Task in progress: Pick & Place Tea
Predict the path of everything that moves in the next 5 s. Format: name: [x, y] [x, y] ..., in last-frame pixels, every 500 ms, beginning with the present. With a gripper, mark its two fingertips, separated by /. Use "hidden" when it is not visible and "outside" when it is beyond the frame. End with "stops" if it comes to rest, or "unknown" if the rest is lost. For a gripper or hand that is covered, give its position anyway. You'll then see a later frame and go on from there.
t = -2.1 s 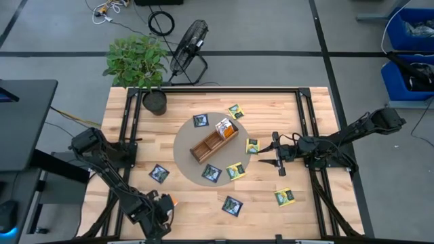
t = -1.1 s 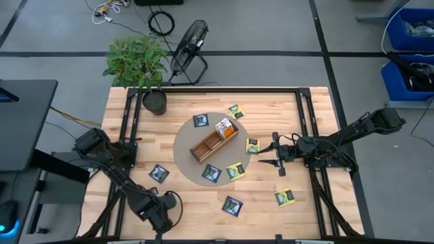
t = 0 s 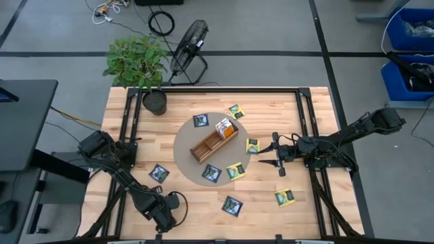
orange and white tea packet: hidden [181, 198] [180, 192] [180, 189] [179, 189] [179, 189] [179, 189] [182, 187] [185, 186] [188, 186] [190, 186]
robot's left gripper: [166, 206]/[168, 210] [182, 196]/[182, 196] [180, 201]/[180, 202] [175, 199]/[177, 207] [172, 198]/[173, 206] [175, 196]/[175, 203] [176, 200]/[176, 207] [176, 199]/[176, 203] [180, 198]/[180, 198] [187, 199]/[187, 199] [200, 192]/[200, 192]

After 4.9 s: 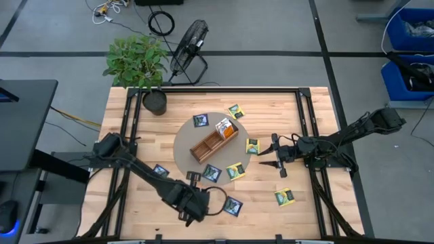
orange and white tea packet: [190, 186] hidden hidden hidden hidden hidden hidden hidden [235, 152] [234, 138] [228, 127]
robot's left gripper: [198, 195]/[198, 195] [211, 185]/[211, 185] [219, 179]/[219, 179] [220, 174]/[220, 174] [223, 172]/[223, 172] [225, 171]/[225, 171] [232, 180]/[231, 180] [239, 191]/[239, 191] [226, 195]/[226, 195] [213, 192]/[213, 193] [206, 188]/[206, 189]
robot's right gripper: [259, 163]/[257, 156] [254, 167]/[252, 159] [237, 172]/[235, 164] [226, 177]/[224, 169] [225, 175]/[222, 168] [224, 170]/[223, 166] [227, 169]/[227, 169] [233, 163]/[233, 163] [236, 150]/[236, 150] [237, 136]/[237, 136] [227, 127]/[227, 127]

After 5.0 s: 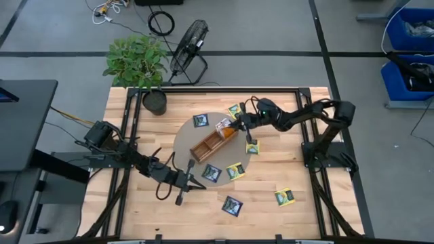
robot's left gripper: [206, 188]/[206, 189] [206, 189]/[205, 190] [206, 189]/[206, 189] [206, 189]/[206, 190] [206, 189]/[206, 189] [208, 182]/[208, 183] [208, 182]/[208, 183] [208, 184]/[208, 185] [207, 185]/[207, 185] [208, 185]/[208, 185] [196, 186]/[196, 187]
robot's right gripper: [227, 127]/[227, 127] [227, 126]/[227, 126] [225, 127]/[225, 127] [226, 128]/[225, 125] [226, 129]/[225, 123] [233, 131]/[232, 126] [252, 145]/[250, 142] [252, 160]/[251, 157] [253, 167]/[252, 164] stops

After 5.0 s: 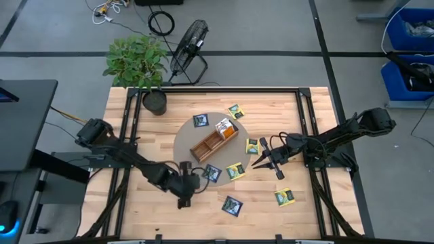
dark blue tea packet: hidden [159, 174] [159, 174] [158, 173] [158, 171] [160, 170] [162, 174] [162, 175] [161, 175] [164, 174] [167, 172]
robot's left gripper: [196, 186]/[196, 187] [167, 178]/[167, 179] [160, 176]/[164, 183] [159, 174]/[162, 182] [159, 176]/[161, 181] [161, 180]/[161, 180] [171, 186]/[171, 187] [166, 181]/[167, 189] [162, 178]/[163, 186] [163, 182]/[164, 183] [168, 180]/[168, 180]

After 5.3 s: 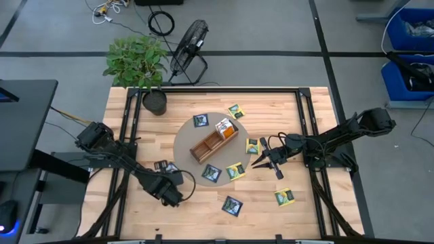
dark blue tea packet: [170, 171] [177, 179] [181, 182] [184, 186] [185, 186] [185, 185] [187, 185] [190, 185] [196, 188] [212, 184] [222, 176]
robot's left gripper: [169, 182]/[169, 182] [178, 187]/[178, 187] [182, 188]/[182, 188] [186, 189]/[186, 190] [187, 188]/[187, 198] [188, 189]/[188, 198] [187, 187]/[187, 196] [188, 192]/[188, 192] [197, 195]/[197, 196] [213, 189]/[213, 189] [223, 183]/[223, 183]
robot's right gripper: [252, 168]/[251, 166] [253, 168]/[251, 166] [251, 168]/[249, 165] [250, 170]/[248, 164] [250, 169]/[247, 163] [249, 168]/[247, 163] [249, 168]/[247, 163] [249, 168]/[247, 163] [250, 169]/[247, 164] [248, 173]/[245, 168] [247, 176]/[243, 167]

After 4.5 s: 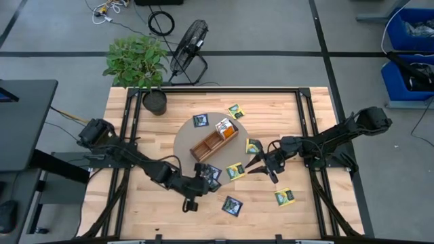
dark blue tea packet: [212, 184] [222, 176] [225, 172] [228, 169] [228, 169] [229, 169] [227, 164] [226, 160] [224, 149] [222, 139] [219, 136]
robot's left gripper: [213, 189]/[213, 189] [223, 183]/[223, 183] [227, 174]/[227, 174] [226, 174]/[226, 174] [226, 174]/[226, 174] [224, 178]/[223, 181] [225, 181]/[223, 184] [214, 178]/[214, 178] [200, 167]/[200, 167] stops
robot's right gripper: [248, 173]/[245, 168] [247, 176]/[243, 167] [241, 175]/[236, 166] [232, 175]/[228, 168] [232, 173]/[230, 169] [232, 171]/[232, 171] [236, 171]/[236, 171] [235, 169]/[235, 169] [229, 149]/[229, 149] [221, 139]/[221, 139] [219, 135]/[219, 135]

